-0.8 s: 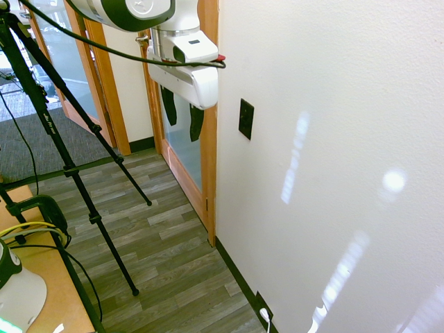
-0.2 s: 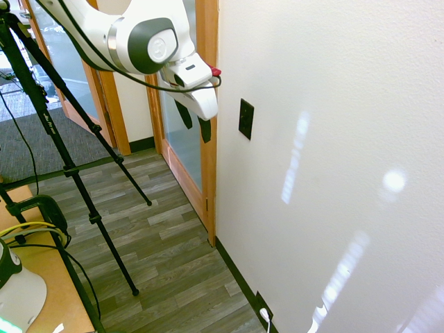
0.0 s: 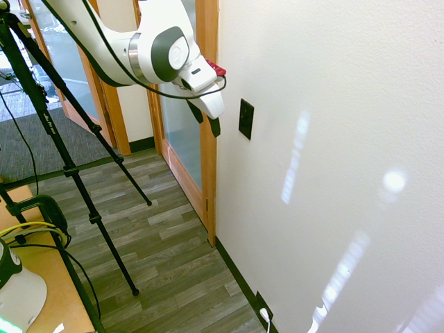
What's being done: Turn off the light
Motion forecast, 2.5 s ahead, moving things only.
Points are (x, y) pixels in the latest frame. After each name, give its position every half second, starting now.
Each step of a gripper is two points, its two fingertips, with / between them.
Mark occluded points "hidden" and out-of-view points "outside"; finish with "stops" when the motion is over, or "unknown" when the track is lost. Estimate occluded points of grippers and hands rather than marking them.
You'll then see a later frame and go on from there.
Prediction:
gripper: (221, 136)/(207, 124) (244, 126)/(231, 115) (248, 126)/(235, 115) (248, 124)/(242, 119) (246, 122)/(245, 121) (243, 131)/(243, 131)

